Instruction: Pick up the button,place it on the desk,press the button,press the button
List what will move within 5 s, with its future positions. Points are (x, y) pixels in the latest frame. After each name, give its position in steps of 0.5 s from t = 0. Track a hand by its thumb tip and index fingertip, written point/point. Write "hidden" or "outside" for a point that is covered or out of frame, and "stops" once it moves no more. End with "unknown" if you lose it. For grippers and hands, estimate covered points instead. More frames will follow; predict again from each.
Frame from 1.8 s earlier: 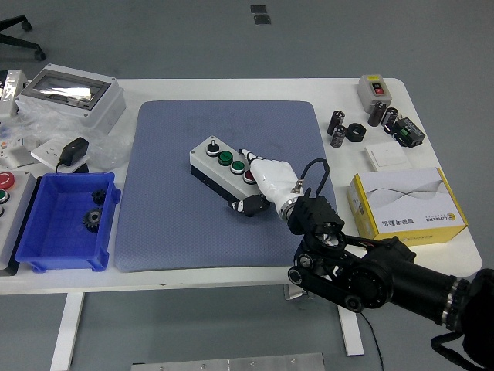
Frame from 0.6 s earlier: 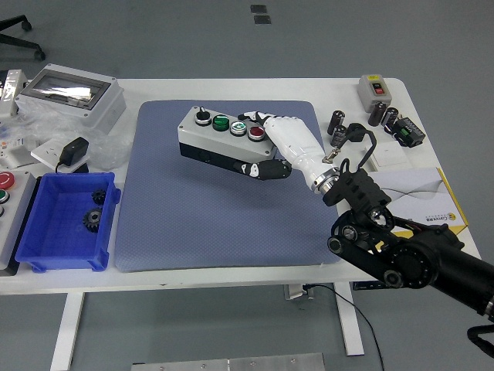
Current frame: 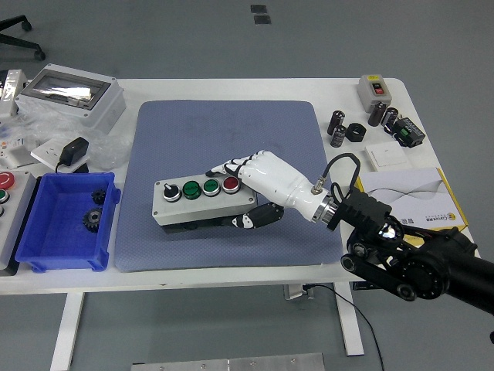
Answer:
grey push-button control box: (205, 202) (212, 201) (217, 201) (221, 203) (226, 201) (228, 196) stops
white and black robot hand: (222, 221)/(206, 174) (227, 219)/(215, 174) (231, 219)/(221, 175) (234, 222)/(224, 178) (242, 216)/(230, 166) (255, 201)/(239, 158) (265, 194)/(245, 159) (271, 192)/(245, 160) (261, 184)/(235, 165) (258, 183)/(231, 163) (248, 161)/(221, 143)

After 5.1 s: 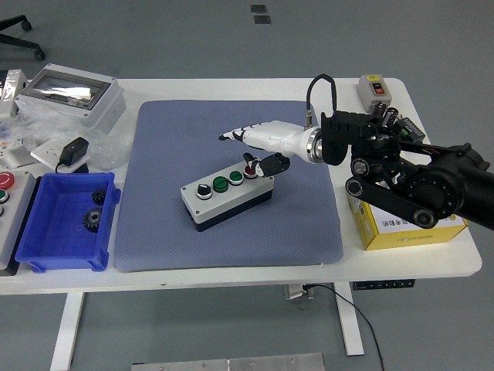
grey push-button control box: (228, 194) (228, 194) (228, 194) (229, 196) (230, 201) (230, 204) stops
white and black robot hand: (245, 155)/(219, 138) (225, 141)/(210, 114) (205, 161)/(219, 153) (228, 169)/(241, 160) (234, 183)/(244, 172) (237, 191)/(246, 179) (245, 178)/(251, 165) (277, 185)/(273, 167) (288, 190)/(279, 176) (272, 199)/(259, 186) (271, 206)/(253, 189)

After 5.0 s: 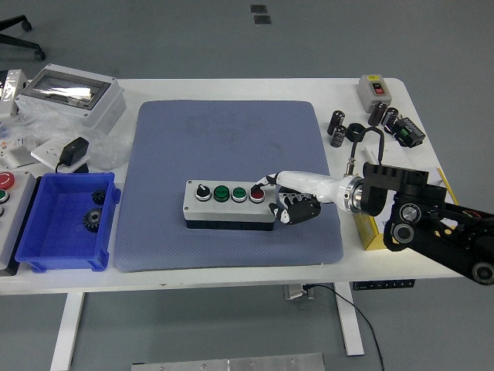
white and black robot hand: (271, 206)/(253, 189) (278, 206)/(259, 188) (277, 211)/(257, 191) (275, 210)/(257, 191) (275, 207)/(257, 190) (278, 186)/(258, 171) (278, 165)/(258, 149) (318, 144)/(315, 109) (410, 119)/(403, 74) (413, 118)/(401, 77) (391, 124)/(373, 85)

